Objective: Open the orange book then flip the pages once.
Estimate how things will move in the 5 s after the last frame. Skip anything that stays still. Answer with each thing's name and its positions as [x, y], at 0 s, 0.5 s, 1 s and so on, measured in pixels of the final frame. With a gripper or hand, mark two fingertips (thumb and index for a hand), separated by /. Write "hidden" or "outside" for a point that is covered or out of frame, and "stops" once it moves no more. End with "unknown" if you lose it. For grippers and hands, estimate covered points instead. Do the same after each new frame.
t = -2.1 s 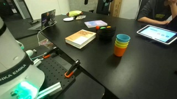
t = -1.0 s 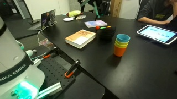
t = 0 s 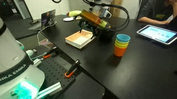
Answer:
orange book: [80, 39] [80, 39] [80, 39] [80, 39] [80, 39] [80, 39] [80, 38] [80, 38] [80, 37] [79, 34] [77, 33]
human hand on the right: [169, 1]/[171, 0] [169, 1]/[171, 0] [169, 1]/[171, 0] [169, 1]/[171, 0] [169, 1]/[171, 0] [169, 1]/[171, 0] [169, 1]/[171, 0] [169, 1]/[171, 0] [169, 1]/[171, 0] [168, 1]/[170, 0] [158, 8]/[158, 9]
gripper: [91, 39]/[81, 33] [90, 42]/[80, 37] [90, 44]/[81, 39] [89, 45]/[80, 40] [88, 42]/[79, 37] [87, 40]/[79, 35] [87, 39]/[80, 33] [86, 34]/[78, 28] [82, 30]/[74, 24] [78, 27]/[69, 21] [76, 22]/[67, 17]

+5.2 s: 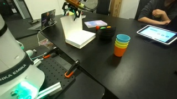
orange book: [77, 32] [75, 34] [77, 38] stops
human hand on the right: [154, 11]/[153, 13] outside [165, 21]/[166, 22] [162, 20]/[163, 22] [164, 20]/[165, 21] [167, 21]/[169, 22] [168, 21]/[169, 22] [165, 20]/[166, 22] [166, 20]/[167, 21] stops
gripper: [74, 20]/[65, 16] [68, 18]/[60, 12] [76, 25]/[68, 19] [79, 34]/[72, 27] [79, 41]/[71, 34] [79, 45]/[71, 38] [81, 47]/[72, 41] [83, 46]/[74, 41] [82, 45]/[74, 39] [80, 44]/[73, 37] [80, 42]/[72, 34]

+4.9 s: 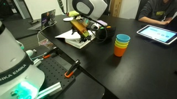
gripper: [80, 42]/[73, 35] [80, 40]/[72, 33] [81, 38]/[72, 33] [81, 39]/[72, 32] [79, 38]/[74, 35] [76, 36]/[76, 35] [75, 34]/[74, 34] [74, 32]/[71, 31] [73, 31]/[66, 27] [71, 32]/[63, 27] [68, 31]/[59, 27]

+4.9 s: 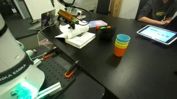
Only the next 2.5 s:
human hand on the left: [168, 21]/[171, 22] [168, 21]/[171, 22] [168, 21]/[171, 22] [166, 23]/[168, 24] [163, 23]/[166, 24] [163, 23]/[166, 24]
human hand on the right: [166, 20]/[168, 21] [166, 20]/[168, 21] [166, 20]/[168, 21] [163, 21]/[164, 23] stops
gripper: [68, 30]/[60, 26] [63, 32]/[54, 28] [59, 32]/[49, 29] [56, 30]/[47, 26] [66, 26]/[56, 21] [77, 28]/[67, 25]

